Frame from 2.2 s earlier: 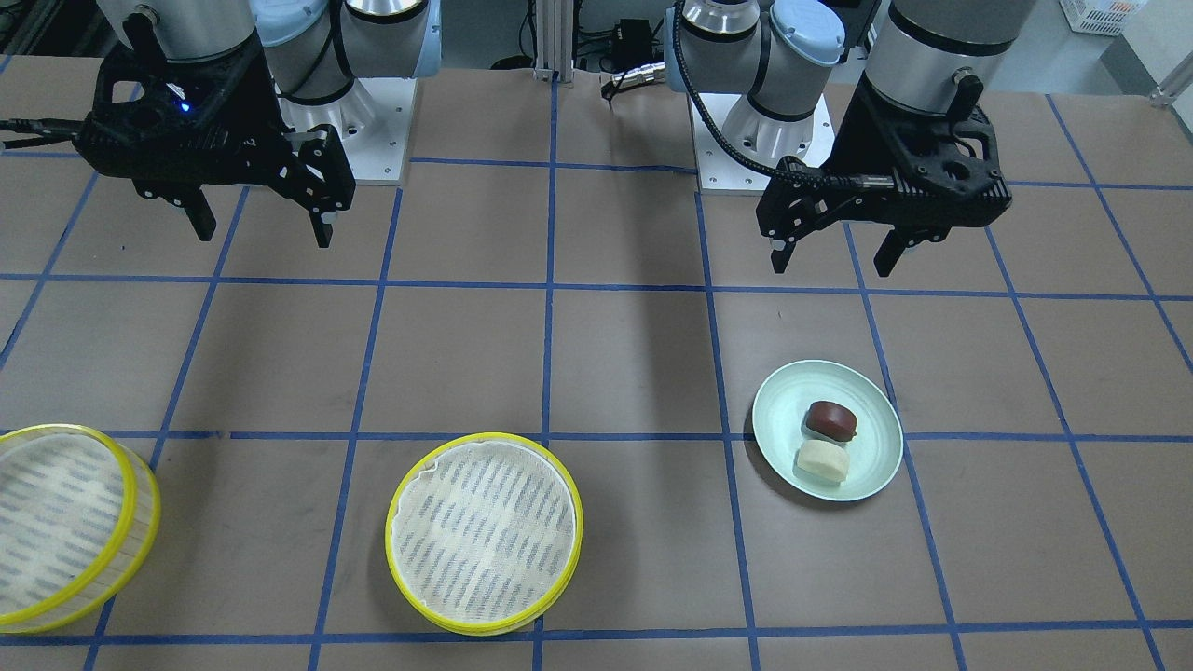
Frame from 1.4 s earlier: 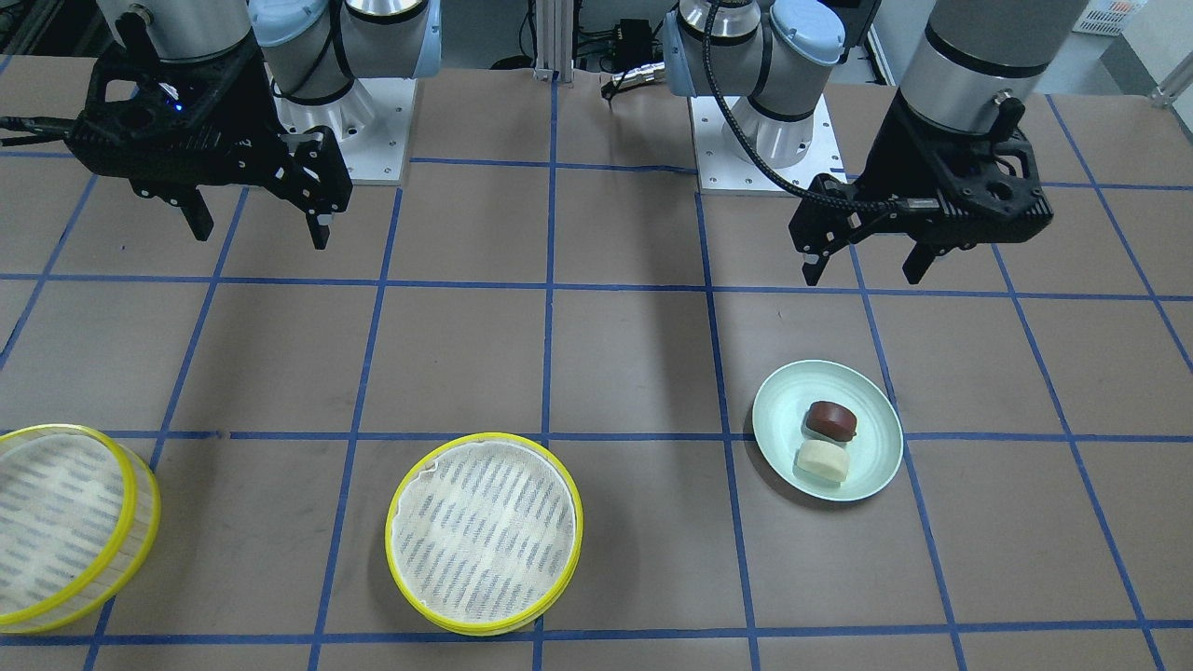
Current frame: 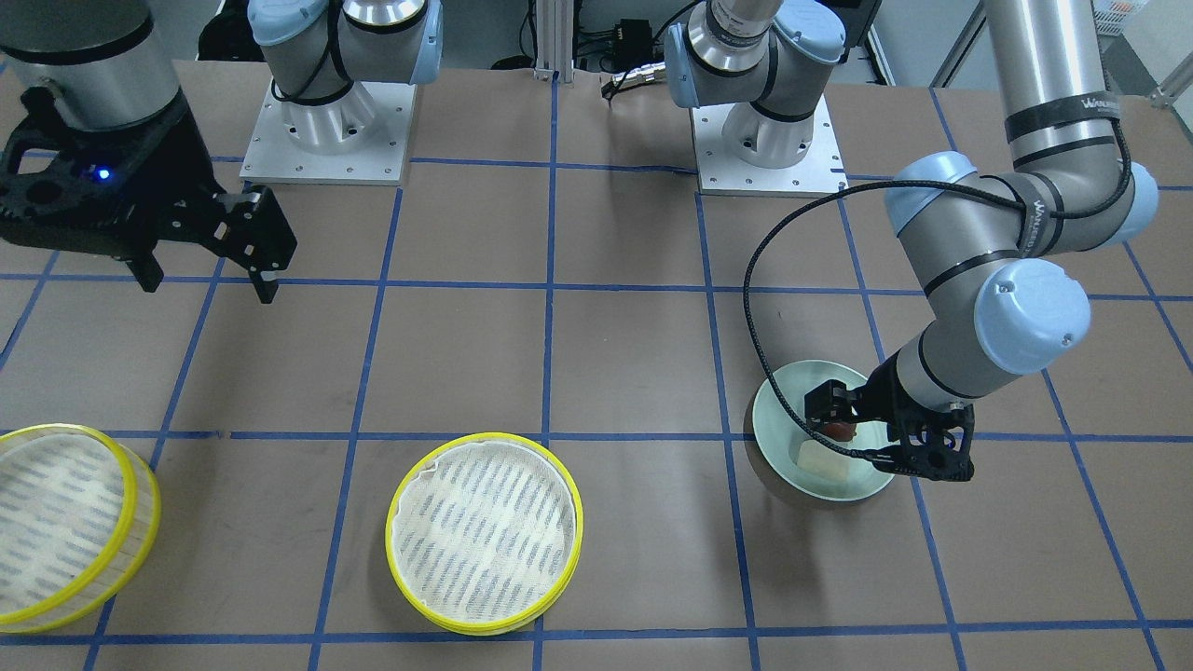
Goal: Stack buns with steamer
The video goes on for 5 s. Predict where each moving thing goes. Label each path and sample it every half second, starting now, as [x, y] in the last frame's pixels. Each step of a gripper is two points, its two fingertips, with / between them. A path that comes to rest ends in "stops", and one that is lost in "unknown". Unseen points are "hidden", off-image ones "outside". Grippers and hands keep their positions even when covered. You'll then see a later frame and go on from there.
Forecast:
white bun: [822, 462] [822, 462] [810, 479] [796, 498] [777, 517] [687, 521] [597, 525] [528, 521] [514, 496] [502, 478] [494, 475]
yellow-rimmed steamer tray: [52, 527] [52, 527] [52, 527] [52, 527] [52, 527] [52, 527] [52, 527] [49, 525] [39, 514] [67, 507] [186, 506]
robot's left gripper: [884, 433]/[815, 425] [864, 460]/[801, 448] [844, 465]/[806, 458] [850, 480]/[837, 480] [769, 516]/[760, 520] [622, 529]/[614, 534] [553, 518]/[545, 525] [553, 509]/[529, 533] [599, 501]/[546, 546] [792, 487]/[728, 519] [854, 451]/[785, 456]
robot's right gripper: [266, 298]/[161, 288] [131, 408]/[27, 398] outside outside outside outside outside outside outside outside [34, 498]/[25, 498]

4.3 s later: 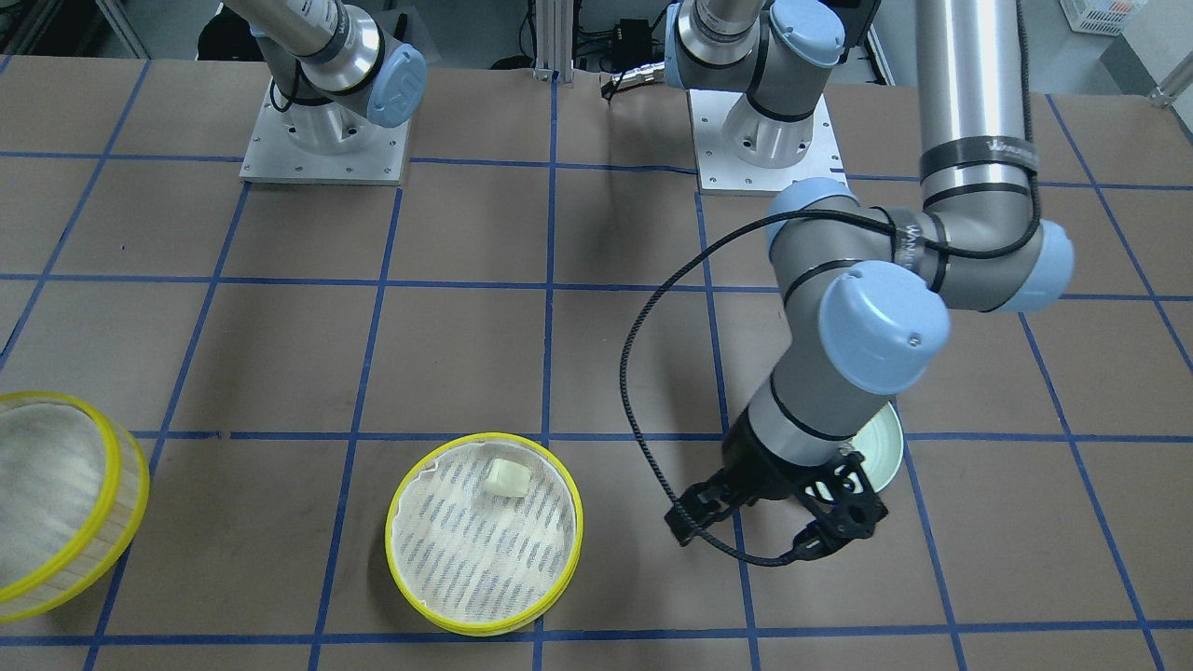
brown bun: hidden hidden [831, 420] [834, 422] [835, 423] [849, 431] [875, 446] [902, 462] [901, 472] [900, 483] [899, 493]
yellow-rimmed steamer tray: [32, 507] [150, 506] [275, 506] [416, 509] [471, 508] [474, 508] [474, 513] [474, 518] [471, 525] [468, 533] [465, 540]
robot's left gripper: [738, 499]/[677, 536] [851, 459]/[782, 474] [882, 439]/[817, 424] [887, 443]/[827, 423] [860, 435]/[804, 416] [849, 429]/[812, 417] [861, 454]/[845, 449] [899, 466]/[883, 464] [918, 477]/[904, 479] [909, 488]/[896, 492] [896, 498]/[883, 503]
robot's right gripper: outside outside [191, 492]/[183, 492] [354, 490]/[347, 489] [378, 487]/[372, 486] [381, 486]/[374, 485] [381, 495]/[374, 494] [381, 498]/[375, 497] [381, 503]/[374, 502] [392, 505]/[362, 500] [398, 504]/[359, 498]

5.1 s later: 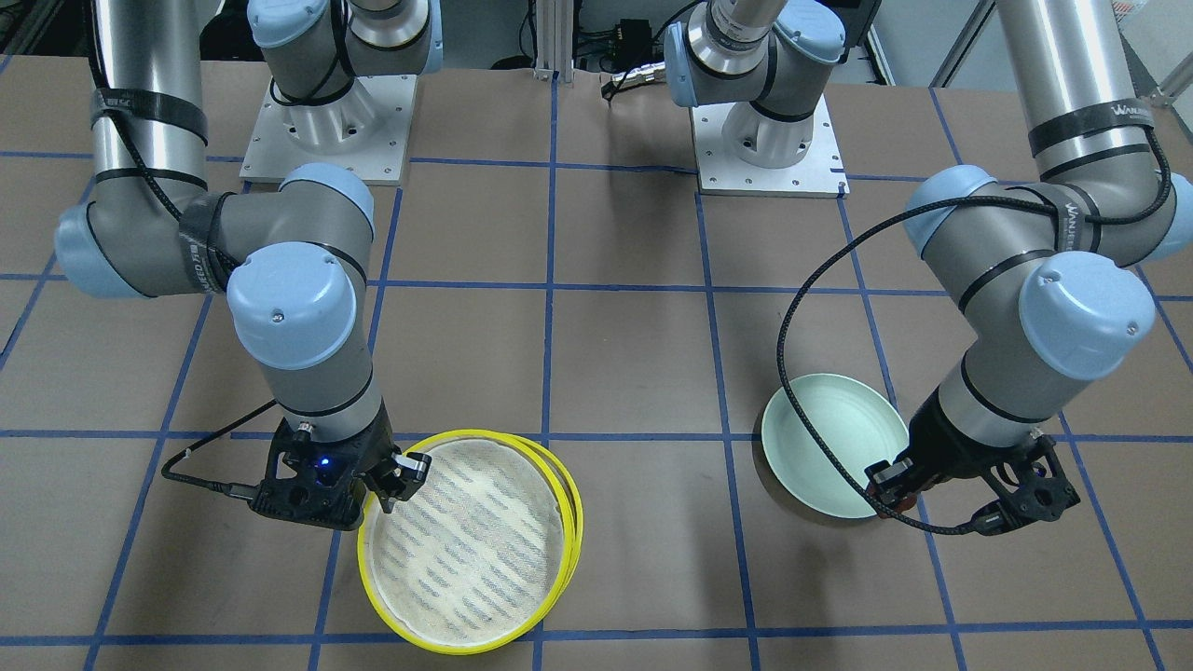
yellow-rimmed steamer tray: [464, 541] [473, 528] [481, 517] [486, 509] [491, 501] stops
robot's right gripper: [396, 503]/[361, 498] [384, 497]/[377, 496] [395, 492]/[387, 491] [409, 480]/[403, 479] stops

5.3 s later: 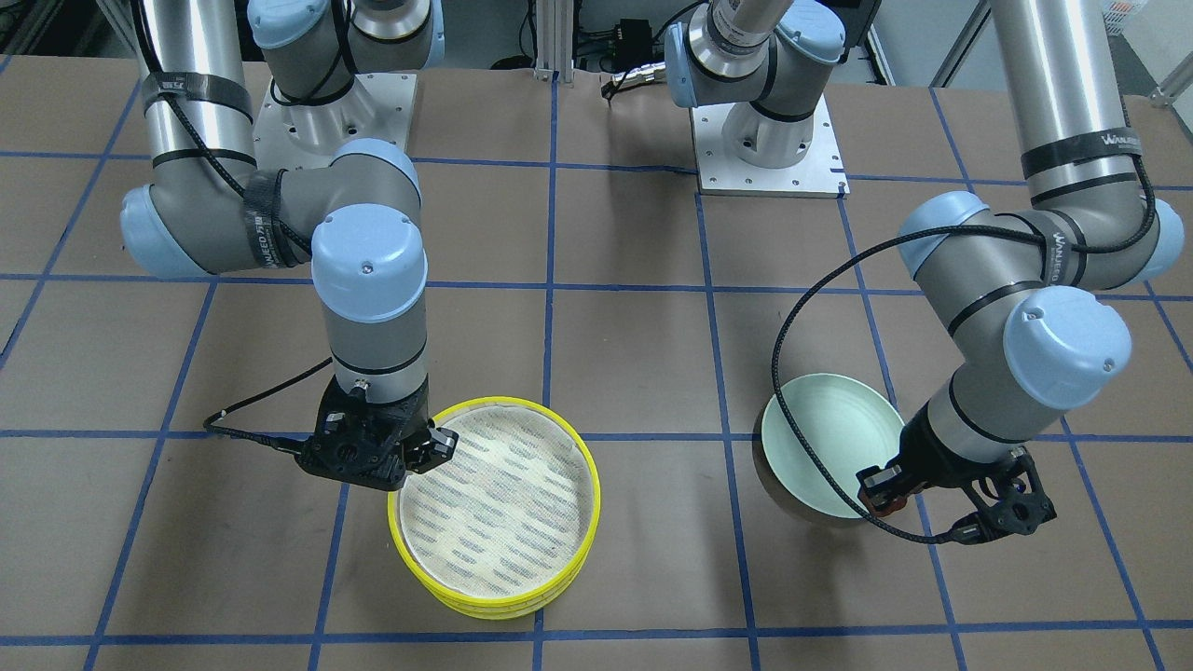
brown bun: [887, 498] [887, 498] [865, 503] [795, 520] [725, 537] [621, 522] [547, 504] [527, 512] [486, 558] stops
robot's left gripper: [888, 498]/[875, 502] [888, 498]/[874, 502] [891, 500]/[878, 504] [873, 513]/[862, 520] [754, 543]/[746, 554] [606, 532]/[599, 543] [551, 501]/[543, 510] [555, 485]/[532, 513] [567, 472]/[529, 517] [647, 482]/[597, 523] [810, 449]/[734, 458]
robot's right gripper: [402, 478]/[395, 477] [411, 480]/[385, 475] [421, 466]/[340, 453] [396, 344]/[305, 335] [390, 210]/[299, 202] [389, 196]/[298, 190] [382, 202]/[291, 195] stops

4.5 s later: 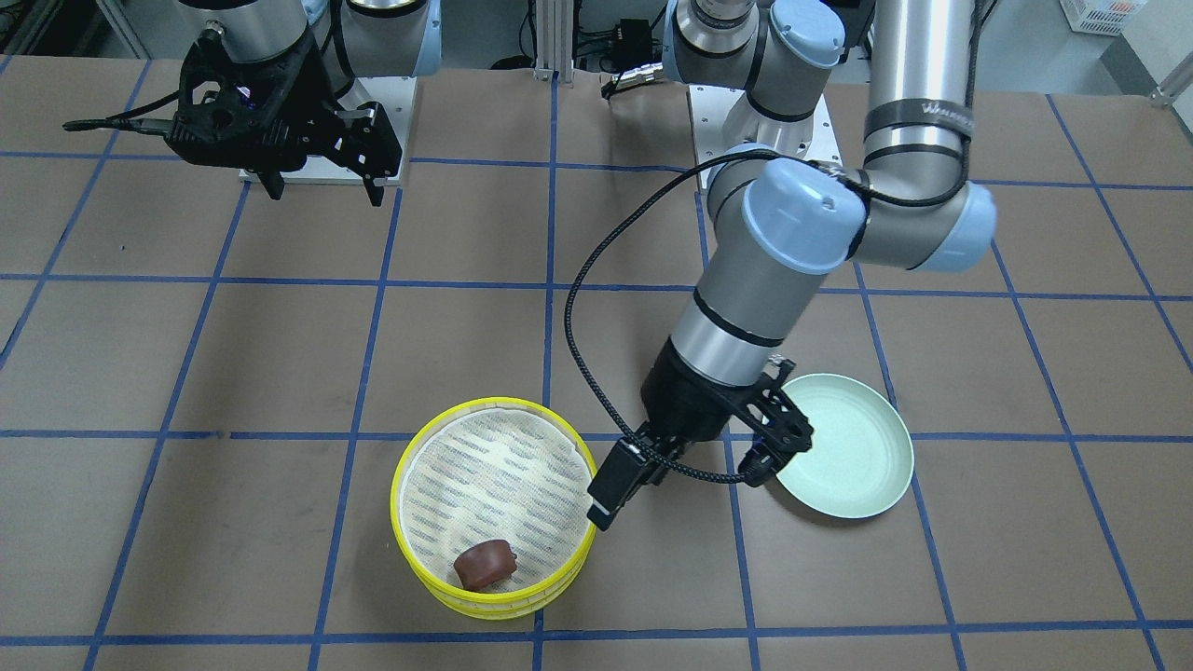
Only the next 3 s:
robot's left gripper: [644, 482]/[595, 523] [807, 451]/[732, 460] [893, 354]/[806, 351] [907, 275]/[816, 270] [895, 266]/[806, 261] stops
robot's right gripper: [377, 202]/[286, 196] [376, 202]/[284, 197] [374, 211]/[278, 213] stops

